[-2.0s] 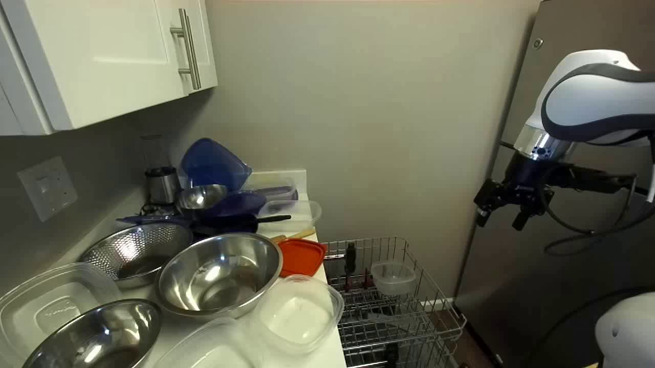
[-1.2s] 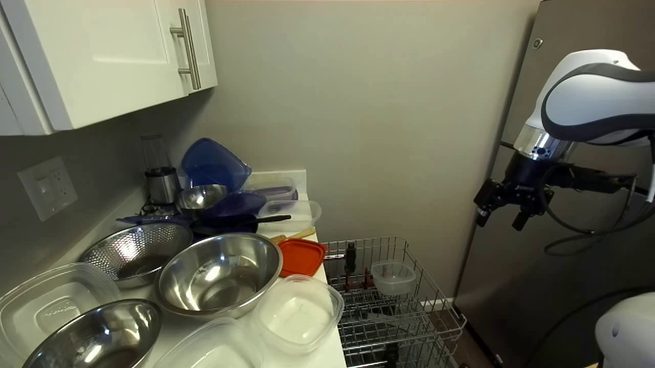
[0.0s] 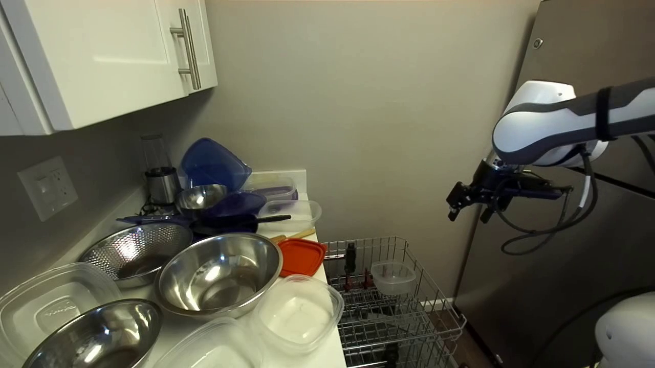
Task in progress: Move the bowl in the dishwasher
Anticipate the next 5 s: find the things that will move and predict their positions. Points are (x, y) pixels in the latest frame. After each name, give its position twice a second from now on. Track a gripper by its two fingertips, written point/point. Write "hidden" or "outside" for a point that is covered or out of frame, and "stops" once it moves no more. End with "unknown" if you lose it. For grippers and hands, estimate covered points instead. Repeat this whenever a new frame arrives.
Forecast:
gripper: (482, 221)/(452, 219) (462, 225)/(435, 224) (452, 224)/(426, 224) (451, 227)/(426, 228) (451, 227)/(426, 228) (453, 228)/(428, 229) (455, 233)/(433, 236) (449, 243)/(429, 247) (437, 252)/(418, 256) (431, 256)/(411, 258) (422, 260)/(403, 262)

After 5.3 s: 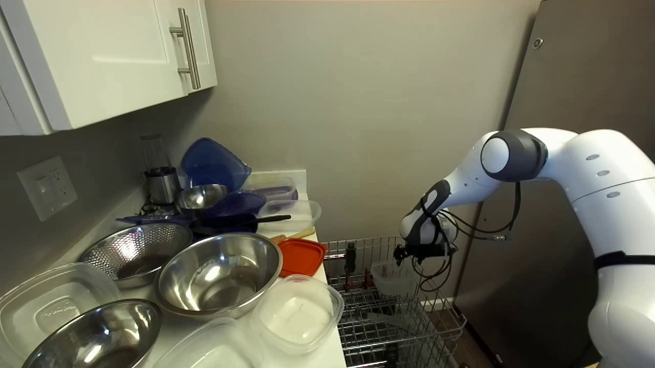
clear plastic bowl: (393, 277) (393, 277) (392, 278) (393, 277) (393, 269) (392, 256) (393, 246) (395, 236) (388, 235) (381, 230) (380, 222)
gripper: (418, 263)/(399, 265) (421, 270)/(402, 271) (415, 270)/(406, 270) (412, 270)/(411, 270) (412, 262)/(411, 262) (409, 242)/(409, 242) (409, 232)/(409, 232) (405, 218)/(405, 218) (395, 218)/(395, 218) (389, 214)/(389, 214) (387, 207)/(387, 207)

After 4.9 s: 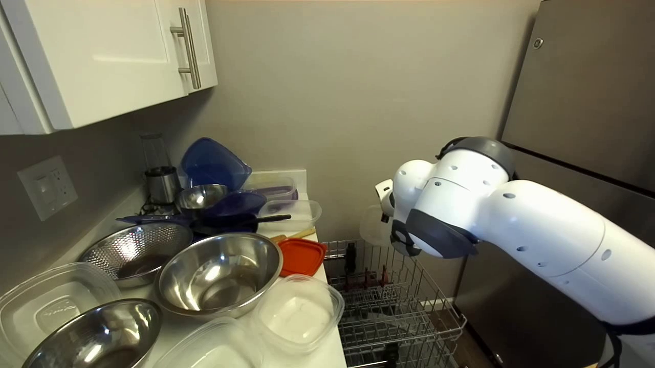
clear plastic bowl: (379, 225) (385, 214) (392, 217) (395, 223) (396, 223) (384, 221) (365, 217) (363, 218) (364, 215) (368, 221) (366, 228)
gripper: (386, 209)/(386, 209) (393, 196)/(393, 196) (401, 199)/(400, 199) (405, 204)/(405, 205) (406, 205)/(406, 205) (393, 200)/(393, 201) (365, 198)/(365, 198) (365, 199)/(365, 199) (364, 196)/(364, 196) (370, 205)/(370, 205) (375, 203)/(375, 204)

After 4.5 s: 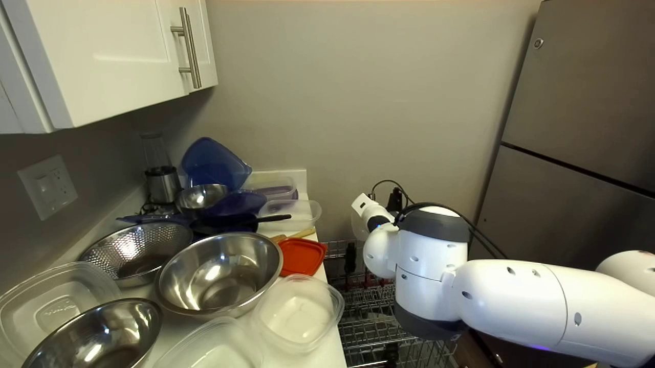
clear plastic bowl: (368, 222) (366, 229) (363, 235) (362, 247) (367, 251) stops
gripper: (371, 206)/(371, 207) (374, 203)/(374, 203) (365, 217)/(365, 217) (362, 229)/(362, 229) (367, 232)/(367, 232) (368, 226)/(369, 235) (370, 219)/(371, 237) (386, 209)/(382, 228) (396, 217)/(387, 232) (399, 221)/(391, 232) (396, 221)/(392, 224)

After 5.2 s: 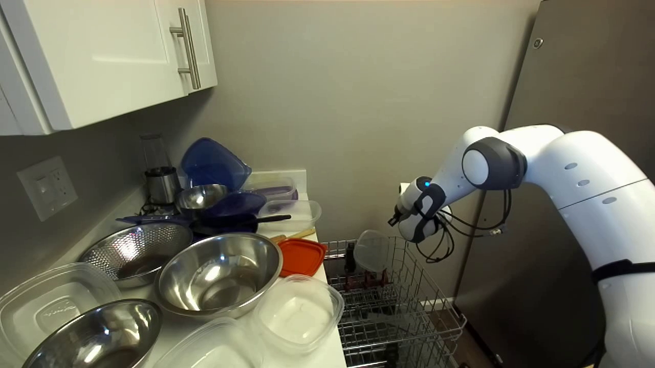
clear plastic bowl: (372, 250) (372, 250) (372, 250) (372, 250) (372, 250) (372, 252) (374, 260) (381, 282) (387, 289) stops
gripper: (394, 222)/(393, 223) (384, 218)/(384, 218) (378, 221)/(378, 222) (374, 229)/(374, 229) (371, 229)/(371, 229) (370, 232)/(370, 232) (373, 244)/(372, 244) (376, 258)/(376, 258) (382, 269)/(382, 269) (389, 266)/(389, 266) (404, 260)/(403, 261)

